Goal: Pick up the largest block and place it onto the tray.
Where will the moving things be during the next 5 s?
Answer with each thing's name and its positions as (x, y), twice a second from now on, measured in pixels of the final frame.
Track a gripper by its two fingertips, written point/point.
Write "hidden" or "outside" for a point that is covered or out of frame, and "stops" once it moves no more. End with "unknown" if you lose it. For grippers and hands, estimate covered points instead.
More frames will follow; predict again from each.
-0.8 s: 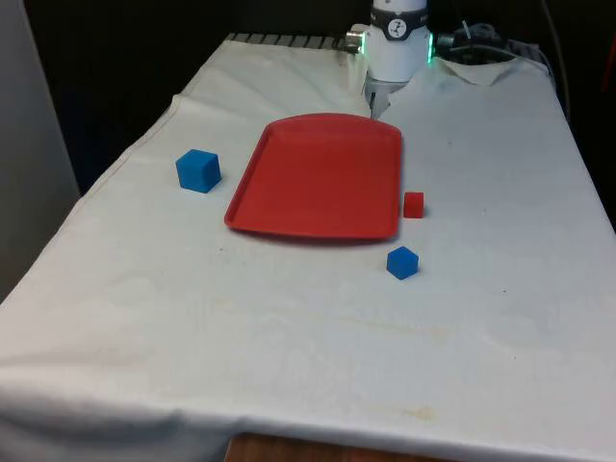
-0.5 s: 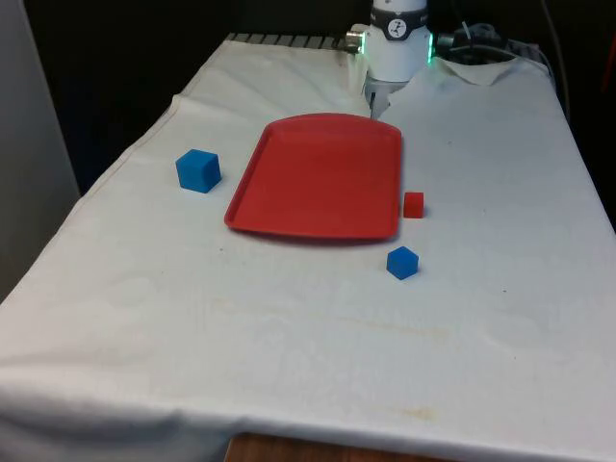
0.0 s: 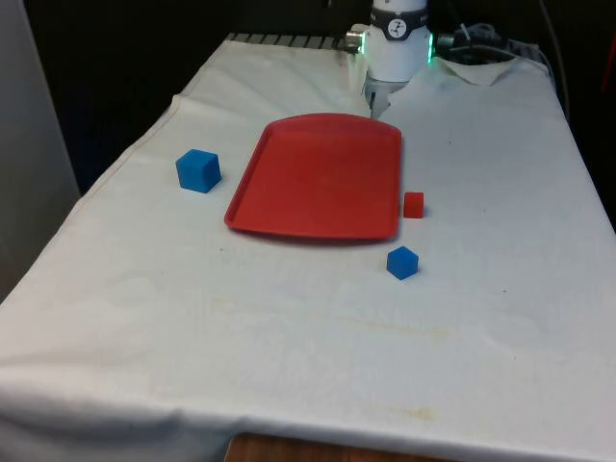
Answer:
black two-finger gripper: (260, 17)/(328, 23) (242, 34)/(307, 41) (226, 55)/(288, 64) (211, 76)/(270, 87) (197, 97)/(253, 109) (188, 114)/(243, 127) (181, 132)/(234, 145) (175, 144)/(226, 158) (172, 155)/(223, 170) (177, 161)/(219, 174) (183, 162)/(213, 174)

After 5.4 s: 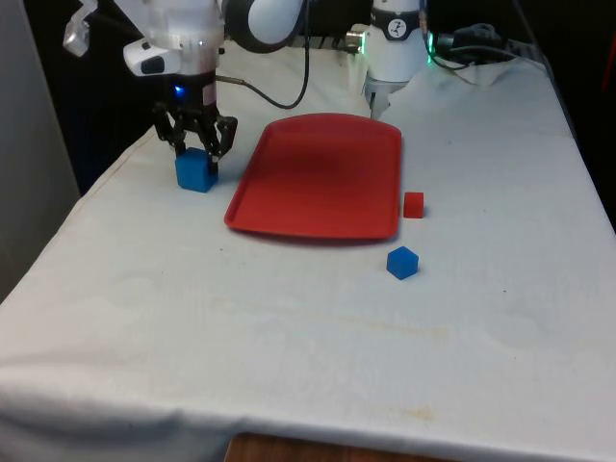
large blue cube: (196, 169) (191, 149) (201, 140) (222, 139) (247, 148) (271, 160) (296, 171) (310, 175) (315, 176) stops
black two-finger gripper: (182, 161)/(213, 172) (175, 141)/(208, 152) (186, 131)/(219, 143) (207, 130)/(241, 141) (232, 139)/(265, 150) (256, 151)/(290, 162) (280, 162)/(314, 173) (294, 166)/(328, 176) (294, 166)/(336, 176) (287, 164)/(340, 175) (283, 161)/(337, 170)

